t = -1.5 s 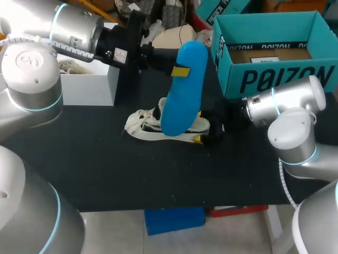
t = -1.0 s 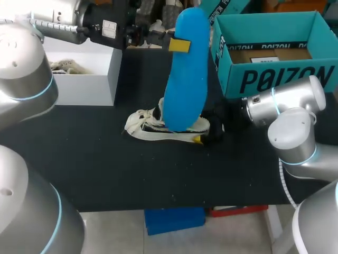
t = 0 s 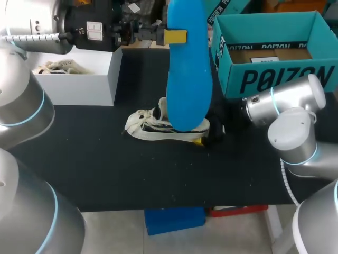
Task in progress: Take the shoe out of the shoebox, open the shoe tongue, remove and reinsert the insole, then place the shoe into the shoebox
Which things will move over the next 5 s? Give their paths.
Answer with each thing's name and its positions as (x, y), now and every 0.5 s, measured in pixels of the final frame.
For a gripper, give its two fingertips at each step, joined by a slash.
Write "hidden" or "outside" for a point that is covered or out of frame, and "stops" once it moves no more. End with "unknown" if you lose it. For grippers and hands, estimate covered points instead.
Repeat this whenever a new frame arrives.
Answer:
robot's right gripper: (193, 141)/(194, 123) (198, 136)/(199, 116) (197, 136)/(196, 116) (193, 138)/(194, 119) (191, 139)/(193, 120) (187, 137)/(188, 117) (190, 134)/(191, 114) (192, 134)/(191, 114) (192, 140)/(191, 120) (194, 139)/(193, 119) (203, 131)/(202, 111)

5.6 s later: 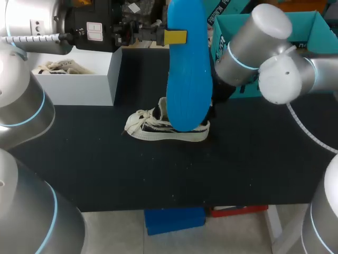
black and white sneaker: (168, 123) (168, 123) (168, 123) (168, 123) (168, 122) (174, 114) (180, 104) (180, 106) (180, 115) (180, 118) (181, 118)
robot's right gripper: (196, 125)/(197, 104) (186, 119)/(187, 99) (177, 121)/(179, 102) (175, 121)/(176, 110) (176, 116)/(176, 115) (180, 109)/(180, 109) (193, 98)/(194, 98) (190, 104)/(191, 104) (191, 115)/(191, 115) (186, 117)/(194, 117) (175, 101)/(200, 104)

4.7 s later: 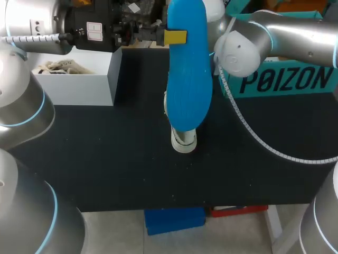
blue and white insole: (189, 63) (189, 63) (189, 63) (189, 63) (189, 63) (189, 64) (190, 72) (196, 95) (198, 101) (195, 126) (178, 148)
robot's left gripper: (186, 35)/(186, 36) (186, 35)/(186, 36) (186, 35)/(186, 36) (186, 35)/(186, 36) (186, 35)/(186, 36) (186, 35)/(186, 36) (192, 51)/(192, 52) (200, 88)/(200, 90) (203, 90)/(202, 92) (199, 129)/(199, 131) (180, 163)/(179, 165)
robot's right gripper: (180, 111)/(195, 112) (178, 100)/(202, 103) (185, 92)/(205, 100) (192, 81)/(208, 95) (197, 78)/(207, 94) (203, 77)/(207, 95) stops

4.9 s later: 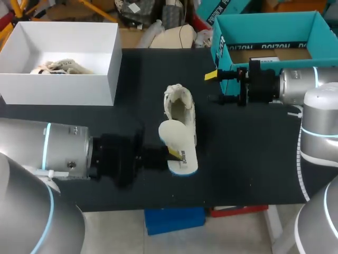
blue and white insole: (179, 147) (175, 150) (172, 153) (170, 151) (173, 127) (176, 114) (177, 111) stops
robot's left gripper: (181, 158)/(180, 160) (179, 173)/(179, 174) (177, 188)/(176, 189) (168, 169)/(167, 170) (171, 145)/(171, 146) (176, 128)/(176, 129) stops
robot's right gripper: (205, 79)/(207, 97) (204, 79)/(207, 97) (204, 79)/(207, 97) (204, 79)/(207, 97) (204, 79)/(206, 97) (204, 79)/(206, 97) (200, 83)/(202, 101) (185, 94)/(188, 108) (177, 100)/(179, 107) (174, 102)/(175, 106) (175, 103)/(175, 104)

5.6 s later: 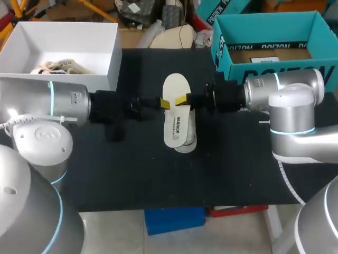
robot's left gripper: (168, 107)/(156, 115) (179, 116)/(159, 117) (181, 114)/(157, 118) (187, 118)/(160, 121) (189, 113)/(160, 116) (190, 96)/(161, 99) (188, 73)/(161, 77) (192, 63)/(165, 67) (193, 84)/(164, 86) (192, 117)/(162, 119) (177, 115)/(151, 124)

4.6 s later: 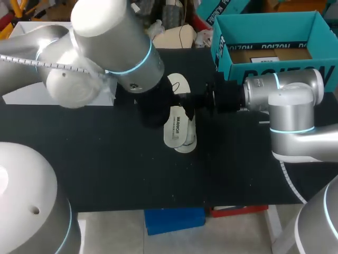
blue and white insole: (176, 110) (176, 110) (176, 110) (176, 110) (176, 110) (176, 110) (176, 110) (177, 108) (174, 118) (169, 127) (164, 135)
robot's left gripper: (191, 118)/(162, 121) (175, 116)/(150, 125) (172, 117)/(149, 127) (165, 108)/(150, 124) (160, 106)/(154, 125) (157, 112)/(157, 128) (172, 114)/(172, 121) (180, 114)/(180, 115) (178, 121)/(178, 122) (170, 131)/(170, 132) (167, 139)/(166, 141)
robot's right gripper: (174, 103)/(175, 104) (174, 103)/(174, 104) (174, 103)/(175, 104) (174, 103)/(174, 104) (174, 103)/(175, 104) (174, 103)/(174, 104) (174, 103)/(174, 104) (175, 103)/(175, 104) (181, 98)/(187, 108) (188, 100)/(202, 111) (190, 106)/(207, 113)

